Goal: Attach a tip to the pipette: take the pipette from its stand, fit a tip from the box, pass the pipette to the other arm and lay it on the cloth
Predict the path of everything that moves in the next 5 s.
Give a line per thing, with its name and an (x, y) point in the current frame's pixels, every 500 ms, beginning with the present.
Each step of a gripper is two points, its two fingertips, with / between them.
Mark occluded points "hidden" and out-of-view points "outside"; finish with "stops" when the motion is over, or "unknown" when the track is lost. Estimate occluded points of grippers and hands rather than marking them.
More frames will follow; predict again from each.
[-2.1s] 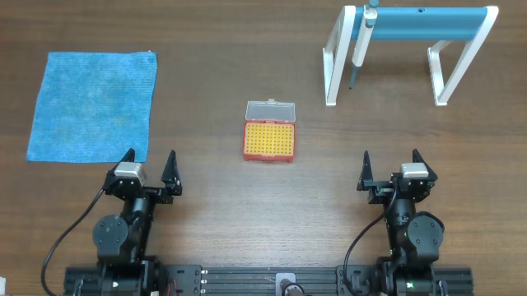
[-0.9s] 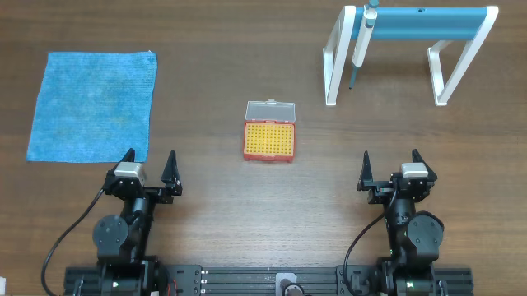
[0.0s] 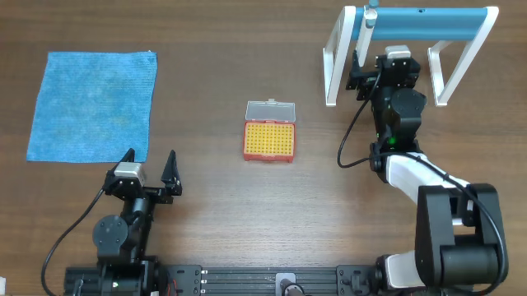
white and blue pipette: (363, 39) (363, 38) (364, 37) (370, 36) (345, 58) (291, 86) (254, 100) (256, 103) (257, 98) (257, 102) (254, 127)
yellow pipette tip: (261, 135) (261, 135) (261, 135) (261, 135) (261, 135) hidden hidden hidden hidden (271, 163) (282, 202)
robot's left gripper: (133, 146)/(170, 148) (133, 146)/(170, 148) (133, 146)/(170, 148) (133, 146)/(170, 148) (133, 146)/(170, 148) (133, 146)/(170, 148) (133, 146)/(170, 148) (133, 146)/(170, 148) (133, 146)/(170, 148) (133, 146)/(170, 148) (165, 147)/(193, 158)
robot's right gripper: (357, 50)/(398, 48) (356, 40)/(396, 41) (353, 35)/(392, 37) (368, 38)/(372, 38) (354, 40)/(359, 40) (245, 98)/(249, 95) (242, 100)/(246, 97) (244, 103)/(248, 100) (245, 104)/(248, 101) (249, 117)/(253, 114) (245, 141)/(248, 140)

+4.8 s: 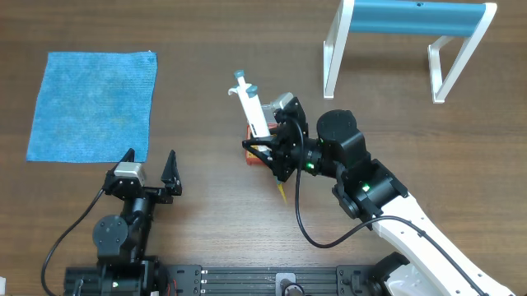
white and blue pipette: (256, 119) (251, 139) (250, 146) (249, 146) (253, 140) (255, 137) (244, 127) (176, 141) (87, 93) (86, 97) (85, 100)
yellow pipette tip: (282, 193) (282, 215) (283, 223) (283, 222) (284, 217) (282, 214) (278, 195) (244, 204) hidden hidden hidden
robot's left gripper: (133, 146)/(170, 148) (206, 171)/(202, 171) (254, 114)/(252, 116) (258, 120)/(257, 124) (250, 115)/(249, 120) (253, 119)/(253, 120) (262, 120)/(262, 121) (164, 112)/(168, 107) (86, 76)/(92, 75) (87, 76)/(94, 76) (88, 85)/(94, 84)
robot's right gripper: (245, 141)/(248, 138) (242, 157)/(245, 156) (238, 172)/(240, 170) (238, 170)/(240, 168) (241, 162)/(243, 160) (242, 160)/(245, 159) (241, 163)/(248, 158) (271, 156)/(277, 152) (271, 146)/(281, 145) (273, 140)/(284, 141) (273, 139)/(284, 141)

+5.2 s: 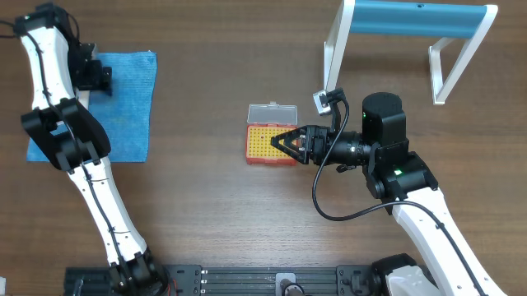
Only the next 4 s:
robot's left gripper: (76, 89)/(109, 86) (5, 34)/(65, 33) (102, 223)/(158, 227) (87, 186)/(152, 207) (125, 143)/(171, 146) stops
robot's right gripper: (273, 139)/(284, 141) (293, 116)/(314, 113) (376, 183)/(423, 178) (374, 199)/(420, 195) (374, 200)/(420, 195) (374, 200)/(420, 195) (373, 151)/(414, 151) stops

